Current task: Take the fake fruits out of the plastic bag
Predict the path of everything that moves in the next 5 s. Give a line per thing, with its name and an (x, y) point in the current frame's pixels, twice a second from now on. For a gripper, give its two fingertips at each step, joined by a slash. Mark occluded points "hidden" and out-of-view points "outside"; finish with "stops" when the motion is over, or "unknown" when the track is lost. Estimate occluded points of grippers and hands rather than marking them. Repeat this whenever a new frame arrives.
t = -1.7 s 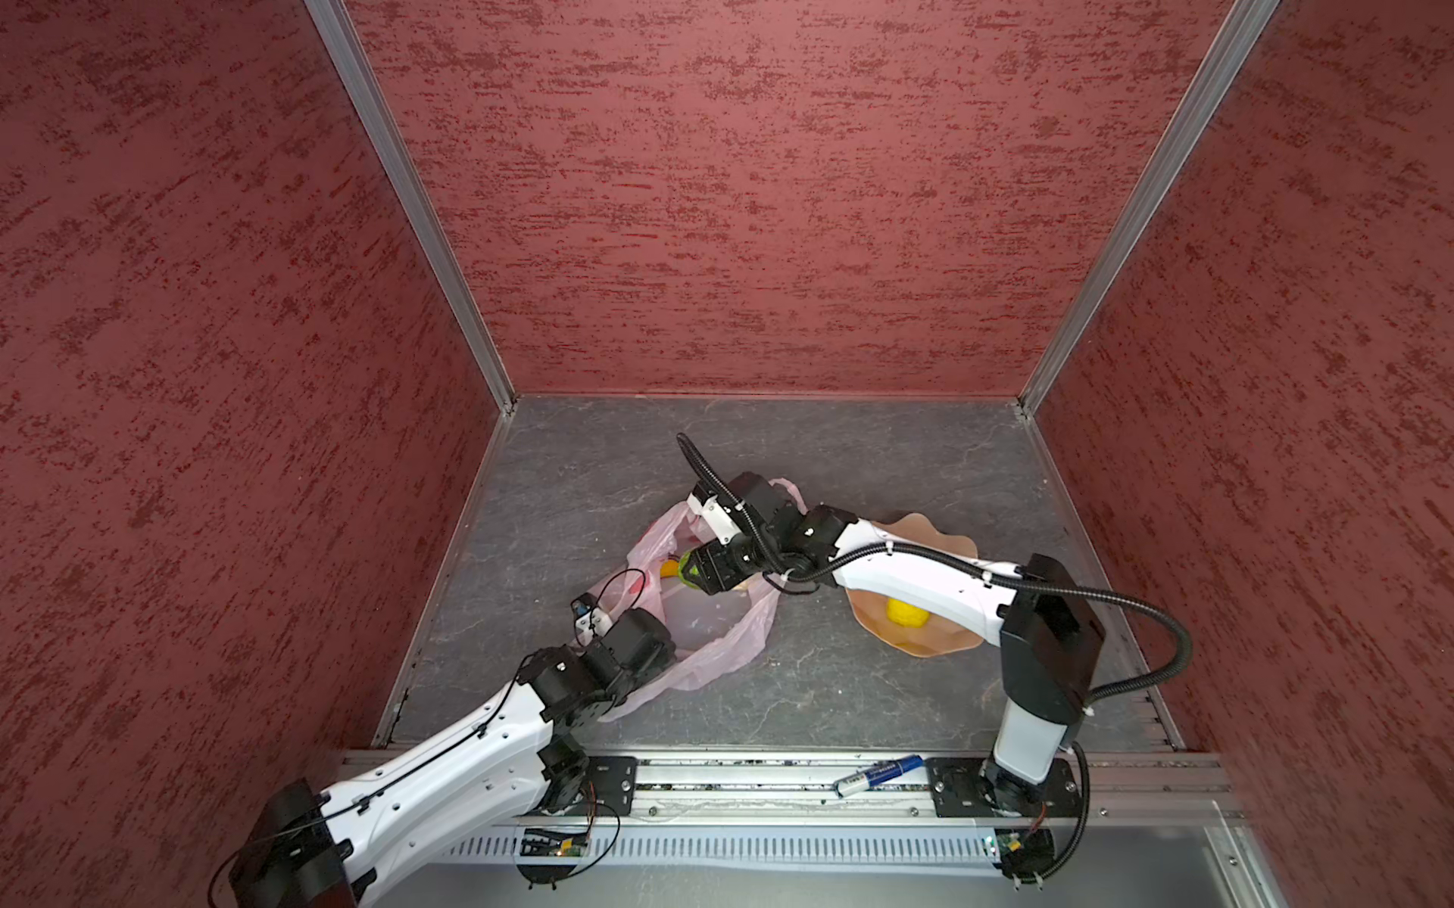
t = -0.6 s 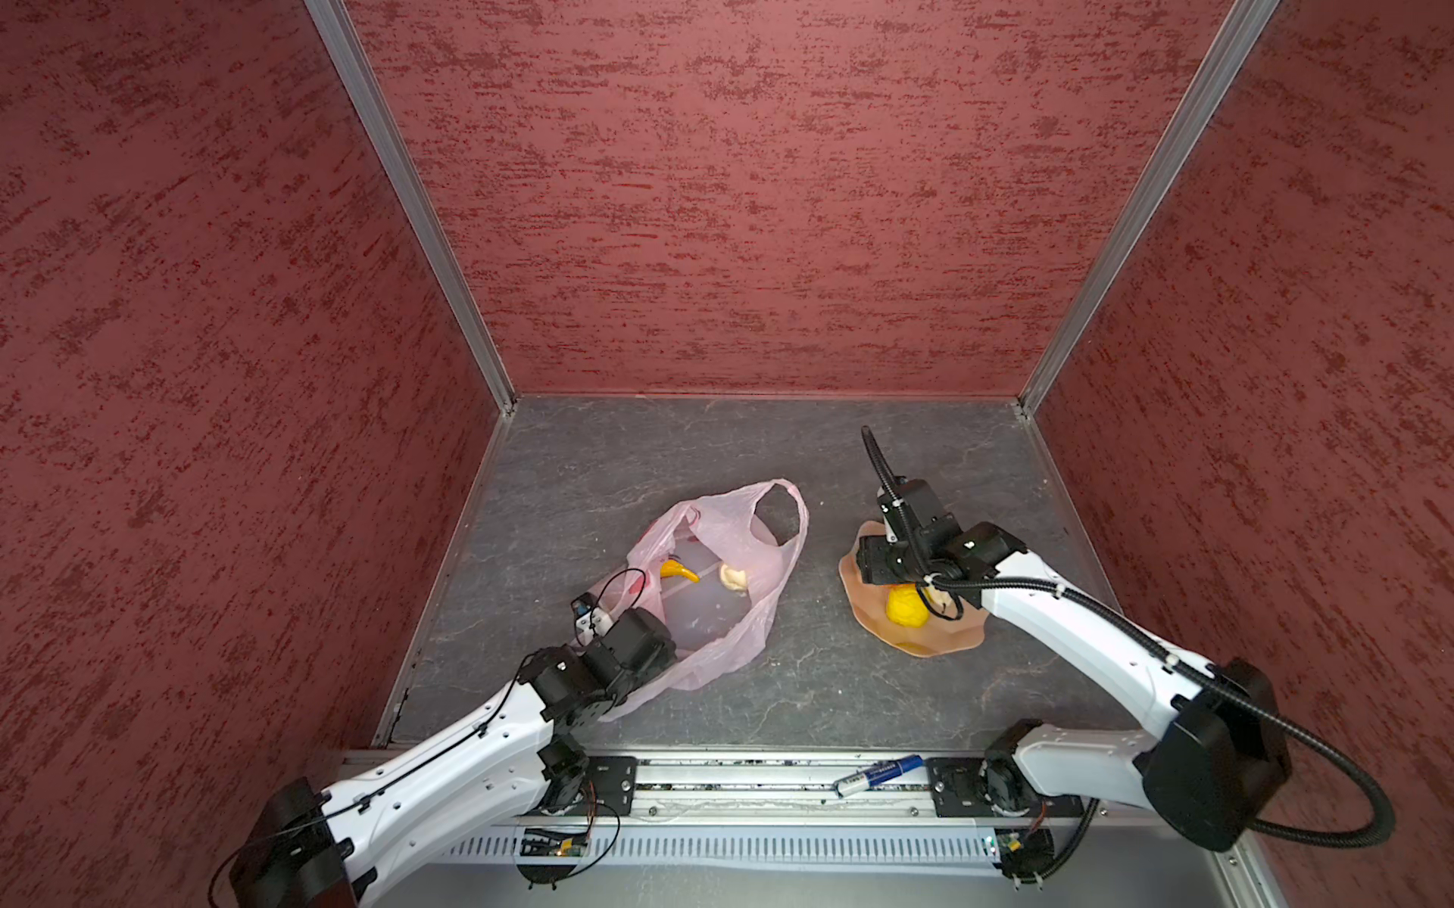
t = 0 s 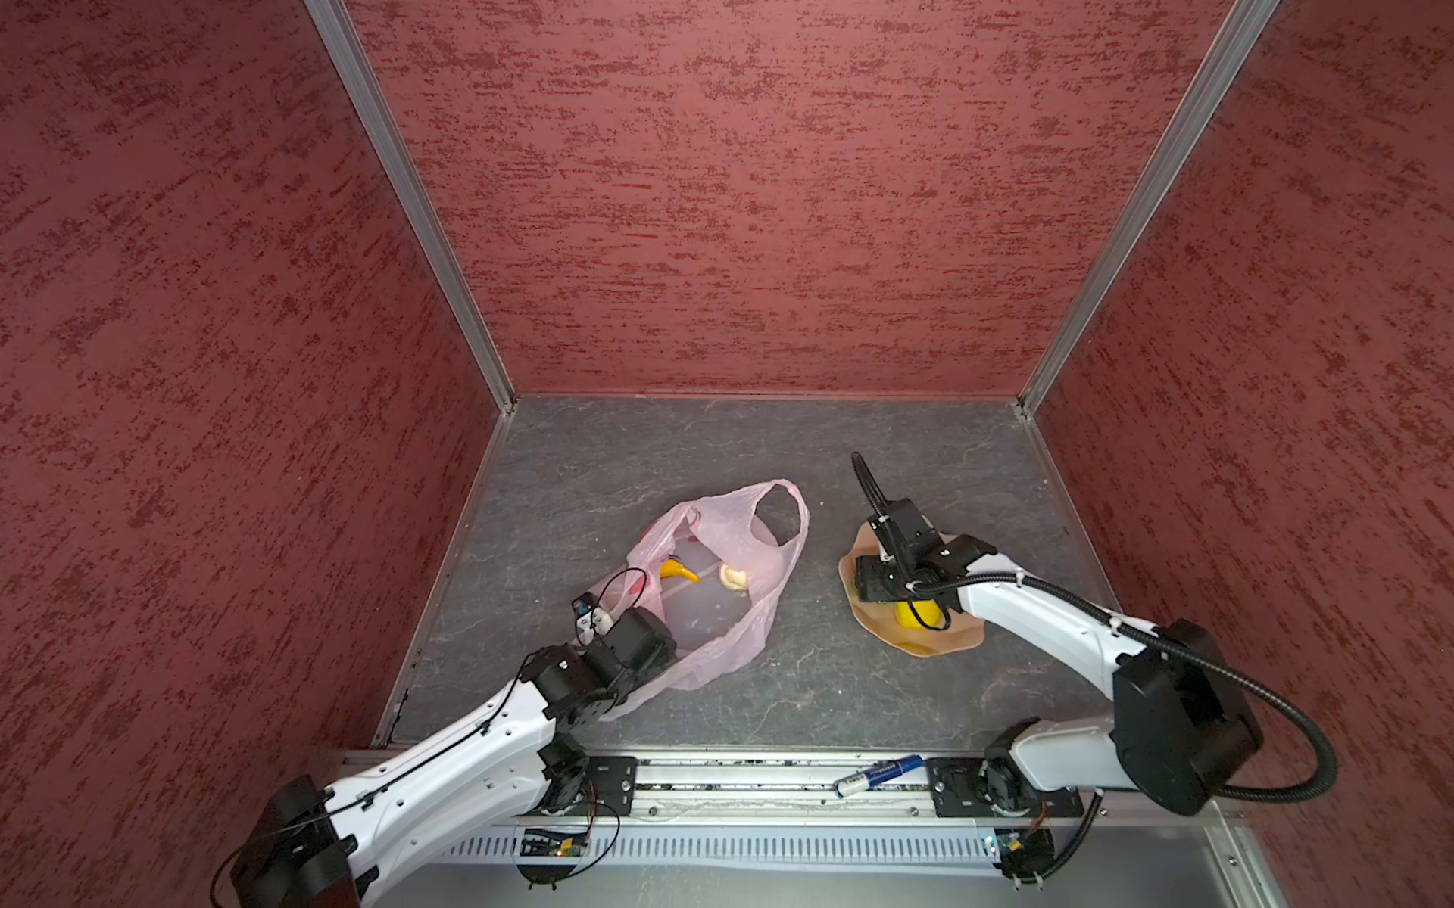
pink plastic bag: (702, 595) (702, 595) (702, 595) (704, 593) (713, 584) (719, 581) stops
red fake fruit: (636, 586) (636, 586) (636, 585) (640, 580) (655, 570) (661, 569) stops
yellow fake banana: (677, 570) (677, 570) (677, 570) (681, 566) (687, 560) (690, 557) (693, 556) stops
robot's left gripper: (611, 675)/(662, 642) (611, 673)/(662, 641) (612, 672)/(663, 640) (622, 666)/(671, 635) (643, 650)/(690, 620) (649, 657)/(694, 629) stops
robot's right gripper: (858, 582)/(894, 580) (856, 580)/(894, 579) (858, 581)/(901, 580) (797, 538)/(833, 540) (706, 566)/(738, 569) (711, 559)/(747, 570) (720, 559)/(755, 574) (728, 550)/(765, 569) (732, 544)/(769, 566) stops

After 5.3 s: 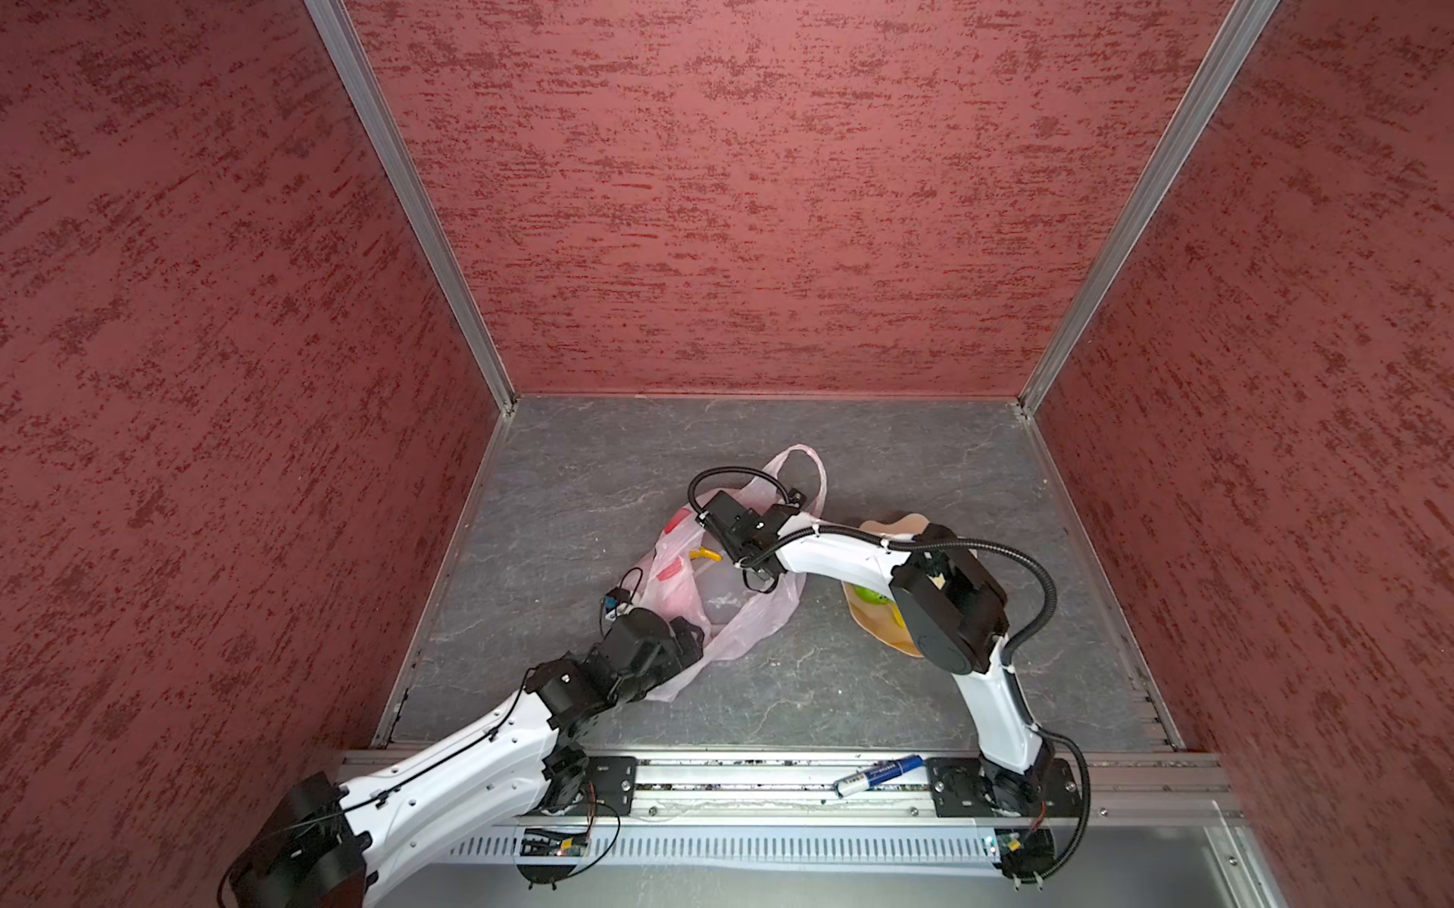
beige fake fruit: hidden hidden hidden hidden (729, 541) (722, 546) (719, 543) (722, 533) (820, 484) (895, 508) (900, 529)
robot's left gripper: (658, 662)/(702, 635) (659, 660)/(702, 633) (661, 659)/(704, 632) (657, 659)/(700, 632) (653, 655)/(698, 629) (652, 650)/(698, 623) (652, 648)/(699, 622) (651, 642)/(699, 616) (640, 636)/(689, 610) (630, 629)/(680, 603) (615, 618)/(665, 590)
robot's right gripper: (745, 534)/(776, 558) (750, 531)/(775, 551) (745, 528)/(769, 546) (734, 542)/(760, 556) (722, 547)/(749, 558) (717, 562)/(746, 569) (714, 562)/(743, 566) (716, 550)/(745, 551) (813, 500)/(843, 506) (888, 521)/(918, 529) (894, 536)/(924, 544)

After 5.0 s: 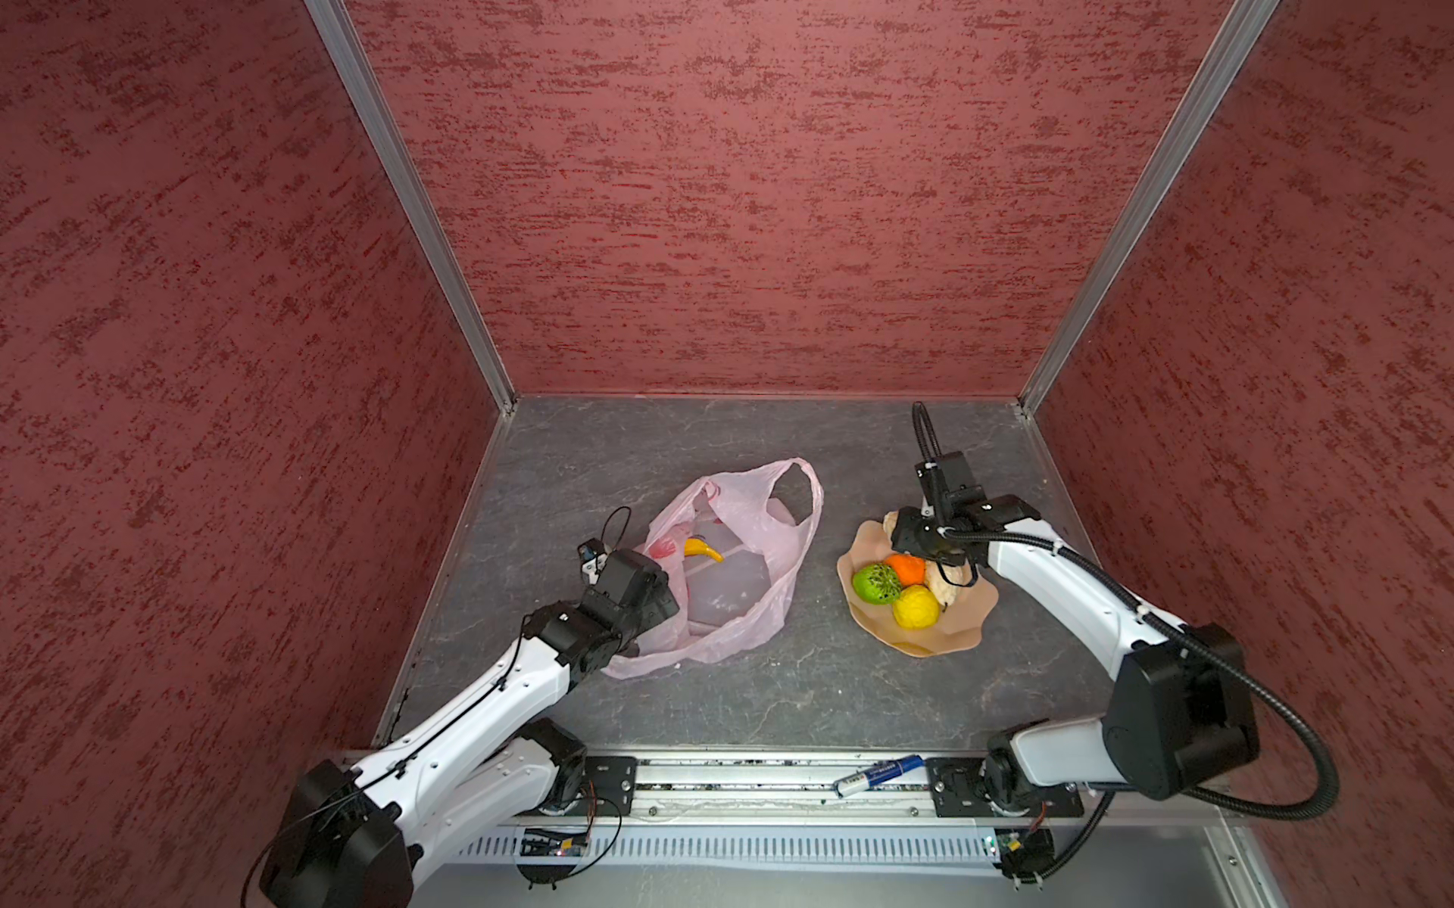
robot's left gripper: (615, 618)/(665, 590) (608, 610)/(658, 583) (597, 606)/(648, 578) (589, 602)/(639, 575) (594, 596)/(638, 571) (600, 602)/(633, 582) (603, 606)/(627, 592) (607, 608)/(623, 598) (612, 610)/(625, 601) stops
robot's right gripper: (894, 536)/(924, 544) (891, 544)/(920, 552) (886, 542)/(923, 552) (897, 525)/(934, 535) (826, 497)/(857, 496) (701, 543)/(722, 532) (692, 566)/(710, 556) (678, 576)/(697, 567) (664, 577)/(686, 567) (656, 578)/(682, 567) (651, 580)/(678, 569)

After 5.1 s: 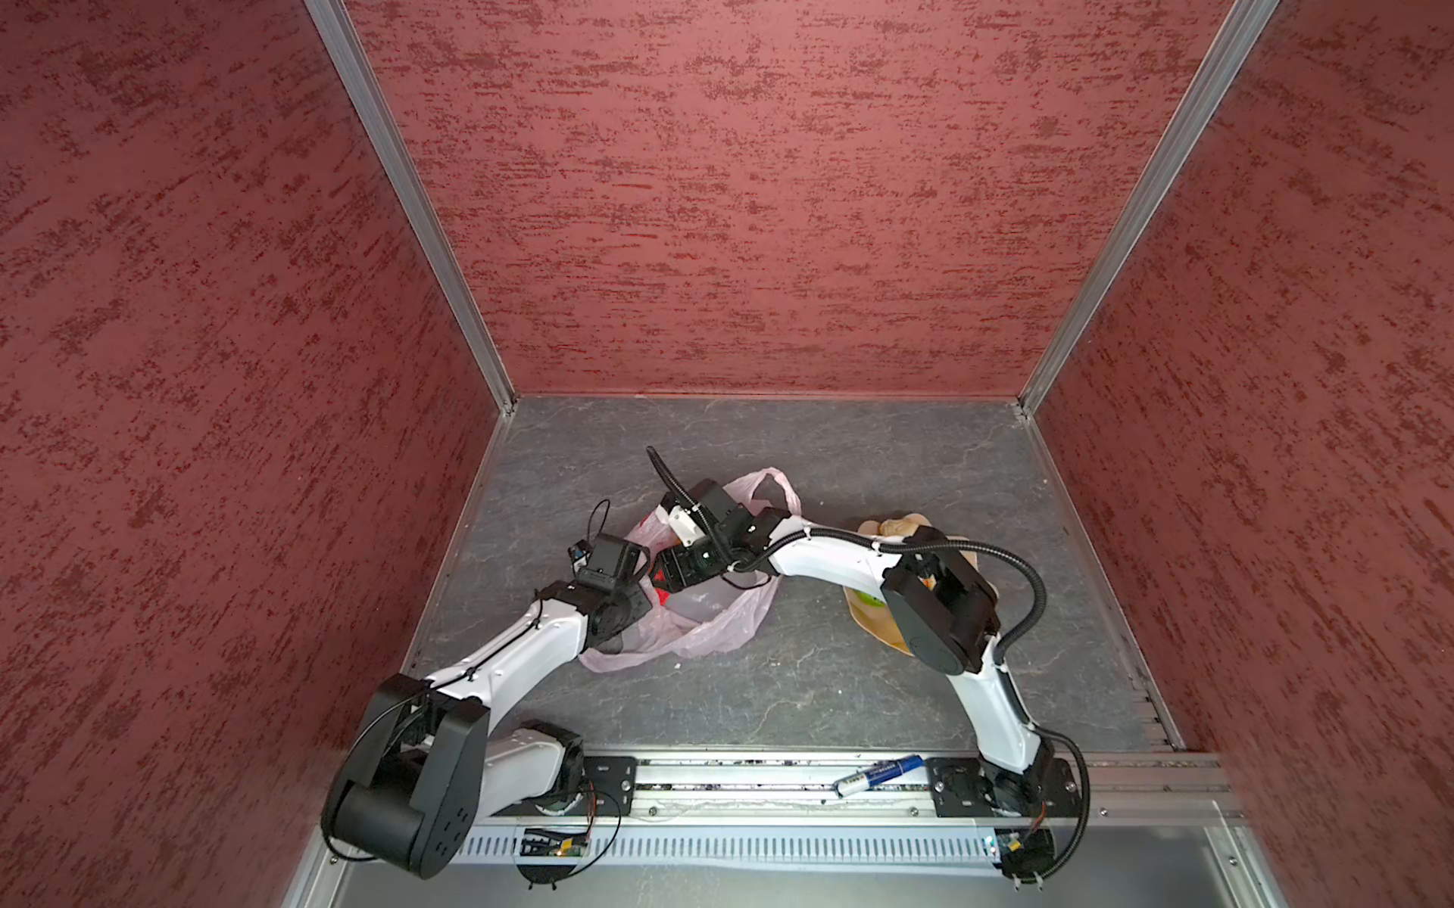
pink plastic bag: (693, 570) (693, 559) (691, 552) (693, 551) (693, 549) (693, 548) stops
red fake fruit: (661, 577) (658, 566) (655, 558) (662, 558) (667, 549) (683, 523) (769, 483) (899, 495) (949, 508) (956, 535) (956, 545)
robot's left gripper: (621, 612)/(633, 604) (625, 612)/(637, 604) (624, 608)/(636, 600) (616, 600)/(628, 592) (614, 595)/(627, 587) (614, 594)/(626, 586) (617, 585)/(629, 577) stops
robot's right gripper: (650, 581)/(677, 570) (637, 578)/(667, 568) (638, 570)/(663, 563) (650, 565)/(675, 557) (665, 556)/(691, 547) (672, 532)/(699, 523) (770, 485)/(800, 481) (904, 500)/(936, 506) (939, 509)/(971, 517) (949, 526)/(980, 536) (944, 538)/(975, 547)

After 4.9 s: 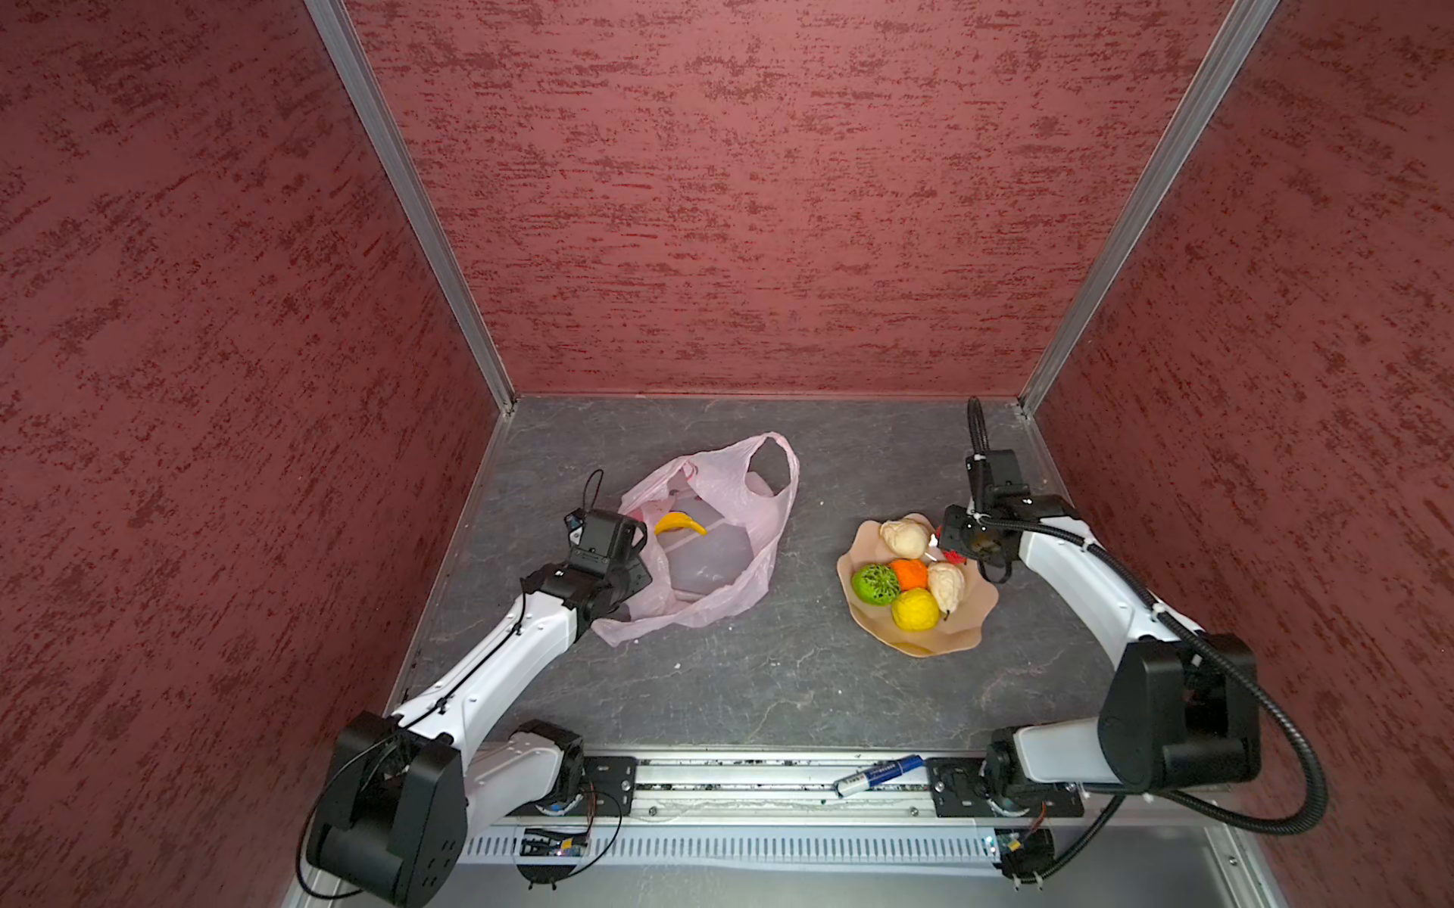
robot's right gripper: (945, 536)/(975, 546) (943, 538)/(973, 548) (939, 537)/(975, 548) (937, 534)/(975, 546) (923, 516)/(960, 525) (773, 500)/(804, 491) (687, 533)/(709, 518) (682, 549)/(699, 537) (675, 542)/(693, 529) (684, 532)/(703, 519) (689, 532)/(708, 520)

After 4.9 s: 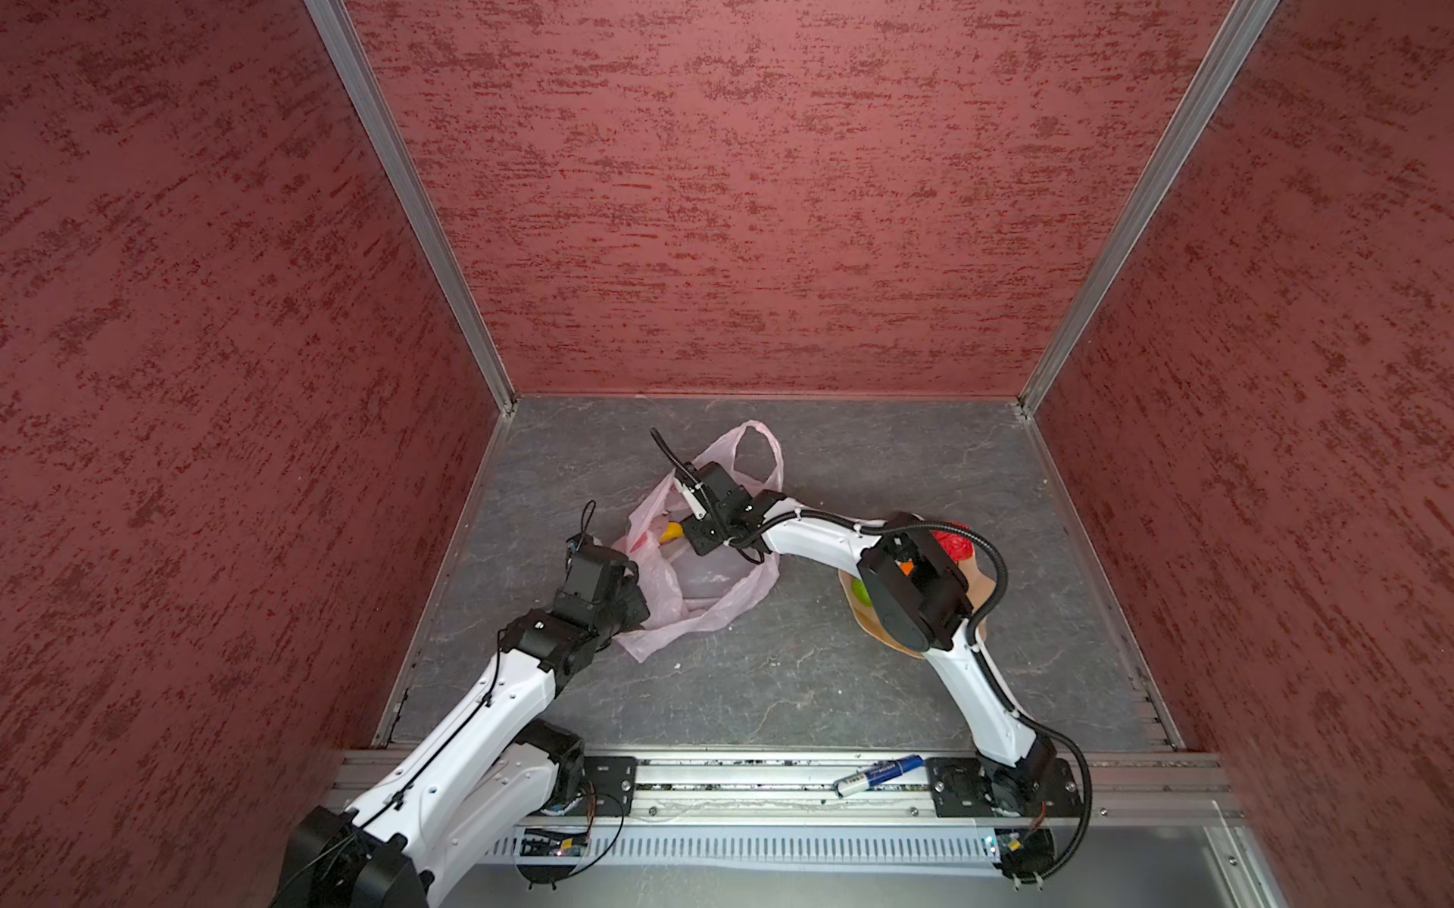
pink plastic bag: (697, 543) (695, 540) (695, 540) (695, 540) (697, 543) (699, 546) (695, 531) (701, 518) (708, 511) (717, 498) (713, 499)
yellow fake banana: (679, 531) (677, 531) (677, 529) (677, 529) (677, 527) (677, 527) (675, 525) (683, 514) (690, 502) (699, 491) (697, 493)
robot's left gripper: (630, 597)/(633, 596) (630, 600)/(633, 598) (630, 600)/(633, 598) (631, 600)/(634, 598) (634, 594)/(637, 593) (633, 594)/(636, 592) (637, 580)/(640, 578) (642, 570)/(646, 567) (645, 558)/(649, 555) (641, 537)/(650, 532) (640, 535)/(654, 526)
robot's right gripper: (688, 530)/(708, 517) (685, 529)/(704, 517) (688, 531)/(707, 520) (690, 530)/(702, 522) (692, 531)/(698, 527) (697, 534)/(699, 533) (703, 543)/(704, 543) (711, 529)/(712, 528) (721, 520)/(722, 519) (731, 507)/(732, 507) (745, 509)/(746, 509)

